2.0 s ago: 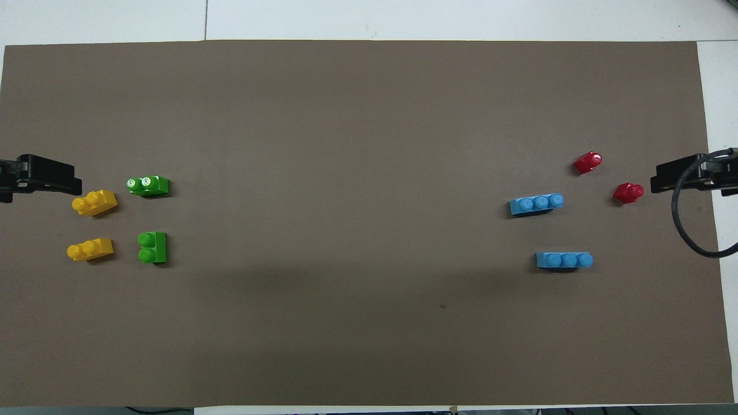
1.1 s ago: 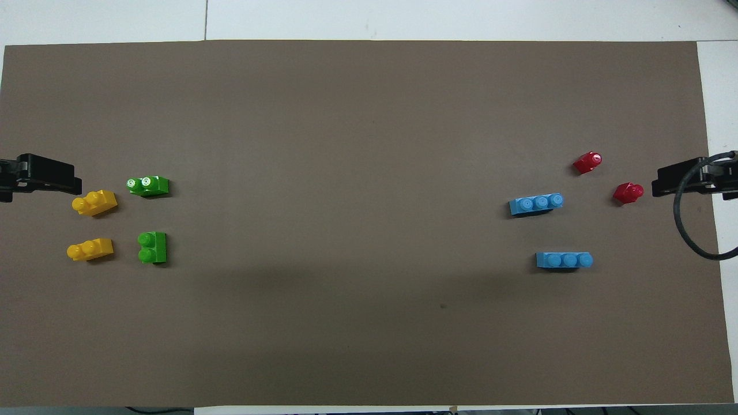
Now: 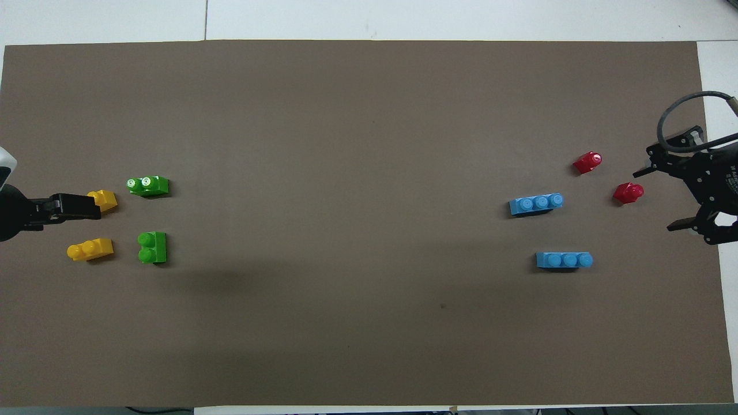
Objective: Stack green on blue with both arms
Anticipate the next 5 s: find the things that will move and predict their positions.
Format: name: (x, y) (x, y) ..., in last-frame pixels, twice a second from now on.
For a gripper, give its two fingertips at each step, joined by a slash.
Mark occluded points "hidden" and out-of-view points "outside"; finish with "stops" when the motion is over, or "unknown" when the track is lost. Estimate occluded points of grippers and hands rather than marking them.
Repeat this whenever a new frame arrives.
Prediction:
green two-stud brick: (152, 247) (152, 247) (152, 247) (152, 247) (152, 247) (152, 247) (152, 247) (153, 247) (150, 242) (142, 233) (139, 231)
robot's left gripper: (91, 210)/(36, 221) (124, 220)/(74, 229) (145, 229)/(99, 237) (154, 231)/(111, 239) (163, 231)/(124, 238) (166, 236)/(129, 243) (167, 236)/(129, 243) (163, 238)/(141, 242) (156, 235)/(141, 238) (148, 222)/(132, 227) (144, 220)/(129, 226)
robot's right gripper: (674, 222)/(641, 174) (653, 207)/(636, 158) (627, 205)/(614, 159) (604, 216)/(592, 172) (580, 220)/(571, 178) (569, 218)/(561, 177) (560, 217)/(554, 176) (558, 216)/(551, 177) (545, 212)/(539, 178) stops

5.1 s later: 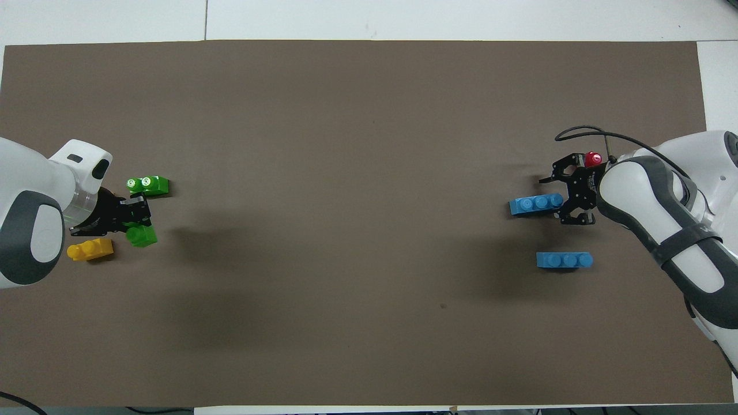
green two-stud brick: (138, 231) (143, 236) (142, 231) (154, 227) (172, 221) (190, 210) (225, 192) (259, 189) (290, 200) (322, 212) (340, 215)
blue three-stud brick: (536, 204) (537, 198) (521, 166) (422, 175) (345, 210) (346, 215) (356, 216) stops
robot's left gripper: (144, 219)/(128, 225) (148, 223)/(132, 232) (146, 217)/(131, 227) (155, 211)/(143, 224) (170, 207)/(162, 222) (192, 199)/(188, 215) (220, 177)/(223, 194) (262, 184)/(265, 200) (302, 198)/(304, 214) (329, 205)/(331, 221) (337, 203)/(338, 219)
robot's right gripper: (546, 211)/(542, 182) (545, 203)/(543, 189) (526, 173)/(525, 157) (407, 184)/(407, 167) (350, 222)/(349, 207) (360, 225)/(359, 210) stops

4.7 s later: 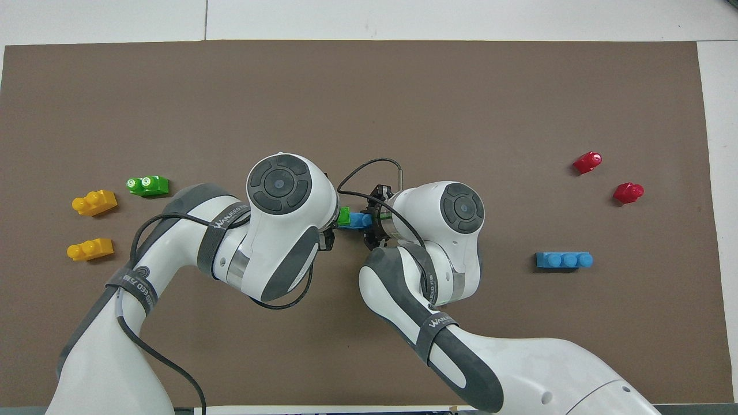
robot's left gripper: (334, 201)/(335, 217) (340, 206)/(341, 221) (339, 209)/(339, 225) (339, 210)/(339, 225) (336, 208)/(336, 234) (309, 185)/(312, 229) (259, 187)/(253, 233) (187, 185)/(163, 231) (118, 194)/(79, 234) (101, 192)/(50, 222) (82, 184)/(24, 204)
robot's right gripper: (362, 228)/(363, 213) (363, 228)/(364, 213) (363, 228)/(363, 213) (363, 228)/(363, 213) (363, 228)/(363, 213) (374, 232)/(377, 202) (412, 207)/(415, 164) (478, 192)/(459, 151) (541, 181)/(504, 154) (621, 178)/(569, 171) (680, 197)/(618, 200)

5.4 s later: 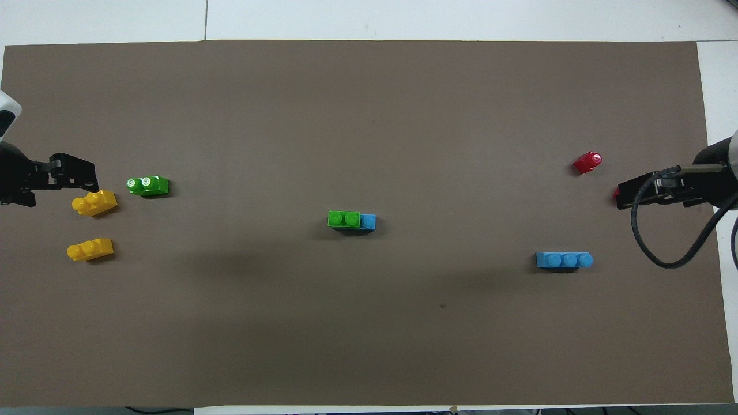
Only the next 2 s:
robot's left gripper: (93, 181)/(33, 194) (112, 188)/(54, 199) (103, 187)/(44, 197) (95, 185)/(34, 195) (88, 185)/(27, 191)

